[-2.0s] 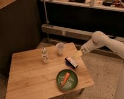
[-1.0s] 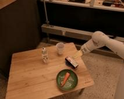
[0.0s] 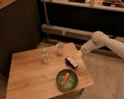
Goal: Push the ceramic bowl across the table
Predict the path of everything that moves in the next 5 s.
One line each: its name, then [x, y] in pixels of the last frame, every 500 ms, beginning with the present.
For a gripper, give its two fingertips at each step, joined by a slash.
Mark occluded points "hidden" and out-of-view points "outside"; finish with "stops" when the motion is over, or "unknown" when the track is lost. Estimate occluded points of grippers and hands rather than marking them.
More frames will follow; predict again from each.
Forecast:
robot's right gripper: [73, 57]/[79, 51] [75, 56]/[82, 50] [85, 59]/[89, 56] [87, 65]/[87, 65] [88, 75]/[89, 74] [87, 74]/[88, 74] [80, 81]/[80, 81] [74, 94]/[75, 93] [75, 97]/[75, 96] [73, 94]/[74, 93] [73, 93]/[73, 92]

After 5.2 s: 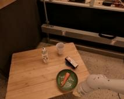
green ceramic bowl: [67, 80] [66, 79] [66, 78] [65, 78] [63, 77] [61, 76] [60, 75] [58, 74] [55, 72] [52, 71] [48, 69]
orange carrot: [66, 79] [64, 78] [64, 78] [63, 78] [62, 77] [60, 76] [59, 75] [57, 74] [54, 72] [51, 70] [48, 68]
robot's right gripper: [73, 92]/[74, 91] [75, 87]/[75, 87] [77, 85]/[77, 84] [75, 84]/[75, 83] [73, 82]/[73, 81] [69, 83]/[69, 82] [69, 82]/[69, 82] [67, 78]/[67, 77] [64, 78]/[64, 77] [59, 77]/[60, 76] [55, 76]/[56, 75]

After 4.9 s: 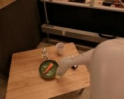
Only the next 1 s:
green ceramic bowl: [49, 69] [46, 67] [43, 66]
orange carrot: [49, 68] [46, 67] [43, 65]
small clear bottle: [45, 55] [44, 53] [43, 51]
robot's right gripper: [56, 76]/[56, 76] [51, 73]/[51, 72] [47, 72]/[48, 71]

